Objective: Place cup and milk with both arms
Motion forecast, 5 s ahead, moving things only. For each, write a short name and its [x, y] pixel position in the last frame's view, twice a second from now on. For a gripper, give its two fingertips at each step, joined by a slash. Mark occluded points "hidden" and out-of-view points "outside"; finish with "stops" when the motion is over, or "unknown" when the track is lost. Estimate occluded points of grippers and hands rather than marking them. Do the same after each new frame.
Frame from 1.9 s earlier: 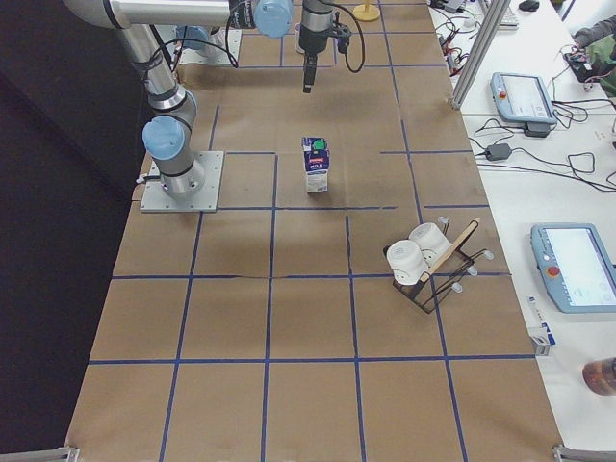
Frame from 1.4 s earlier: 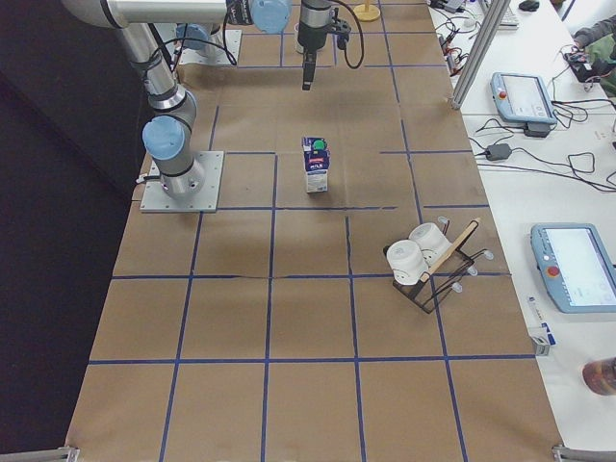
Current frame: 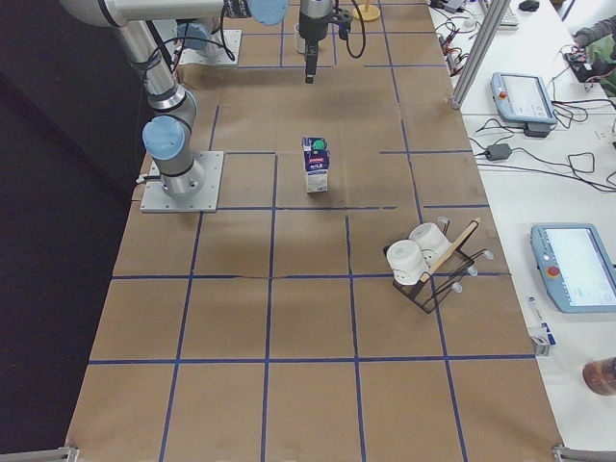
white mug: [305, 38] [305, 38] [305, 38] [305, 38] [305, 38] [305, 38] [307, 38] [310, 37] [318, 37] [344, 56] [357, 70]
robot's left gripper: outside outside/[303, 1] outside/[299, 8] [301, 4]/[300, 15] [302, 14]/[301, 25] [304, 19]/[303, 30] [302, 25]/[301, 33] [304, 29]/[304, 29] [317, 27]/[317, 27] [342, 47]/[342, 48] [359, 63]/[359, 63]

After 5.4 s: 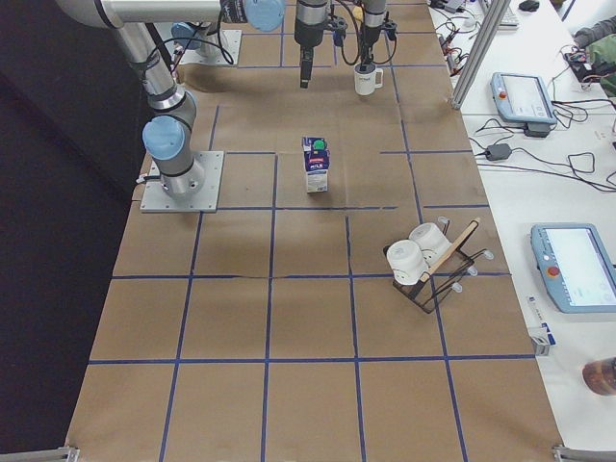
robot's left gripper: [362, 69]/[362, 69] [363, 74]/[363, 75] [363, 77]/[363, 78] [362, 72]/[364, 81] [361, 53]/[365, 66] [346, 22]/[348, 34] outside/[321, 2] outside outside outside outside
robot's right gripper: [304, 68]/[303, 87] [304, 68]/[303, 87] [304, 68]/[303, 87] [305, 68]/[304, 87] [305, 67]/[303, 86] [305, 70]/[305, 89] [309, 94]/[308, 117] [315, 116]/[314, 139] [315, 132]/[315, 154] [314, 142]/[314, 164] [309, 148]/[310, 166]

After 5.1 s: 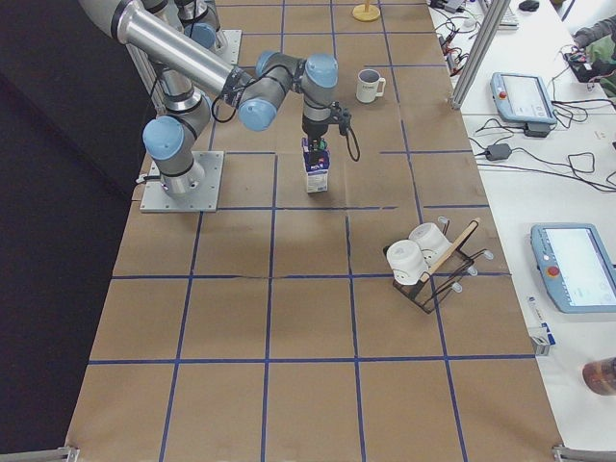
blue and white milk carton: [316, 165] [318, 164] [331, 151] [350, 130] [369, 109] [374, 99] [371, 95] stops
robot's right gripper: [310, 148]/[310, 165] [312, 147]/[313, 161] [321, 142]/[321, 154] [345, 121]/[346, 133] [371, 88]/[372, 98] [374, 80]/[373, 90] [370, 75]/[369, 85] [369, 74]/[367, 86] [375, 62]/[372, 79] [360, 48]/[359, 66] [332, 60]/[331, 79]

